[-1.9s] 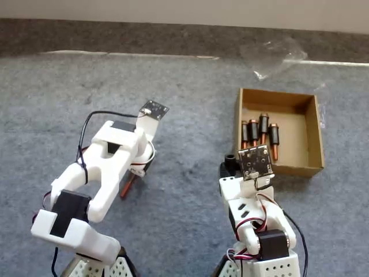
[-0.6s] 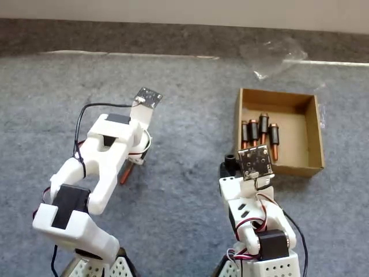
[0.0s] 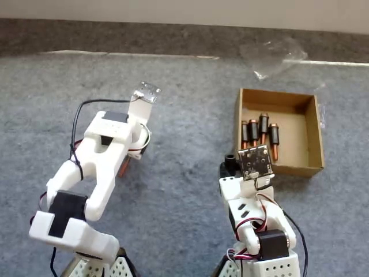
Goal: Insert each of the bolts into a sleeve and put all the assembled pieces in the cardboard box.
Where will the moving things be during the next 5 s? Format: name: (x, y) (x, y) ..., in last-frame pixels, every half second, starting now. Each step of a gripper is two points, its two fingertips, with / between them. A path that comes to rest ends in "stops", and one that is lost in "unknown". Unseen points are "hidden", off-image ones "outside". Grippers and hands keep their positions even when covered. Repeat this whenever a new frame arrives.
copper bolt: (129, 160) (123, 144) hidden hidden (113, 106) (125, 101) (145, 94) (155, 96) (158, 104) (161, 113) (165, 120)
black sleeve: (230, 163) (230, 163) (219, 167) (192, 167) (171, 160) (165, 154) (168, 152) stops
left gripper: (129, 150)/(136, 153) (122, 133)/(130, 136) (103, 108)/(111, 109) (107, 107)/(116, 108) (107, 102)/(118, 103) (118, 93)/(130, 96) (137, 84)/(150, 88) (147, 86)/(160, 90) (149, 96)/(163, 99) (153, 104)/(167, 107) (157, 111)/(171, 115)
right gripper: (223, 164)/(236, 162) (223, 164)/(236, 162) (211, 168)/(225, 163) (185, 168)/(197, 161) (163, 161)/(177, 153) (158, 154)/(172, 147) (160, 152)/(174, 145) stops

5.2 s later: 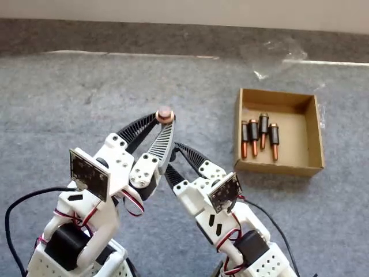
copper bolt: (166, 123) (169, 126) (169, 128) (170, 130) (172, 135) (176, 142) (175, 145) (174, 147) stops
black sleeve: (169, 151) (169, 152) (170, 152) (170, 152) (171, 152) (176, 152) (176, 152) (176, 152) stops
left gripper: (159, 114)/(173, 118) (162, 116)/(175, 121) (162, 117)/(176, 121) (163, 119)/(176, 123) (165, 125)/(178, 129) (170, 132)/(182, 136) (165, 128)/(184, 135) (161, 124)/(186, 133) (157, 120)/(188, 131) (156, 114)/(188, 125) (104, 96)/(126, 100)
right gripper: (161, 151)/(175, 144) (162, 152)/(176, 144) (162, 152)/(176, 144) (163, 152)/(176, 144) (163, 152)/(178, 144) (168, 152)/(183, 145) (168, 153)/(183, 145) (168, 153)/(184, 145) (168, 153)/(184, 145) (166, 151)/(182, 143) (165, 149)/(180, 142)

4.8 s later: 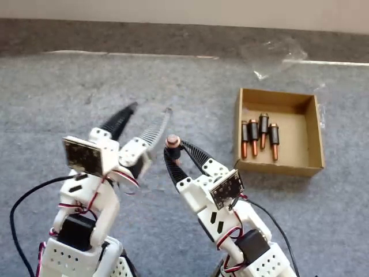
copper bolt: (174, 150) (174, 150) (174, 150) (174, 152) (174, 152) (174, 152) (174, 152) (174, 152) (175, 152) (183, 152) (223, 145)
black sleeve: (174, 151) (174, 151) (174, 151) (174, 152) (174, 152) (174, 152) (174, 152) (174, 152) (175, 153) (183, 153) (223, 146)
left gripper: (136, 103)/(170, 109) (57, 86)/(61, 86) (50, 100)/(54, 100) (80, 105)/(84, 106) (87, 121)/(91, 122) (94, 155)/(97, 155) (99, 170)/(103, 171) (100, 181)/(103, 182) (99, 202)/(103, 202) (99, 205)/(102, 205) (99, 205)/(102, 205)
right gripper: (165, 149)/(180, 142) (165, 149)/(180, 142) (165, 149)/(180, 142) (165, 151)/(181, 144) (165, 151)/(181, 144) (165, 151)/(181, 144) (165, 151)/(181, 144) (166, 151)/(181, 144) (166, 152)/(182, 145) (175, 152)/(190, 145) (214, 146)/(231, 142)

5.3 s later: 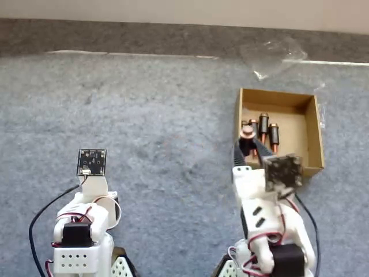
copper bolt: (247, 141) (278, 116) (284, 128) (283, 136) (283, 140) (285, 140) (285, 140) hidden hidden hidden hidden
black sleeve: (247, 142) (279, 114) (285, 122) (284, 129) (283, 133) (284, 134) (284, 134) hidden hidden hidden hidden
right gripper: (238, 143)/(255, 140) (272, 117)/(287, 116) (279, 121)/(292, 123) (278, 127)/(290, 129) (278, 129)/(291, 131) (287, 118)/(302, 121) (292, 100)/(304, 102) (273, 109)/(281, 108) (261, 134)/(265, 133) (255, 157)/(260, 156) (261, 164)/(265, 163)

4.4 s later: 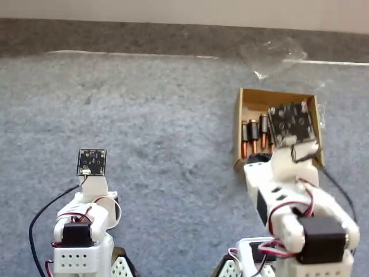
right gripper: (254, 156)/(259, 155) (260, 162)/(264, 162) (263, 167)/(267, 167) (254, 168)/(258, 168) (239, 179)/(244, 178) (236, 185)/(240, 184) (237, 189)/(241, 189) (238, 194)/(242, 193) stops

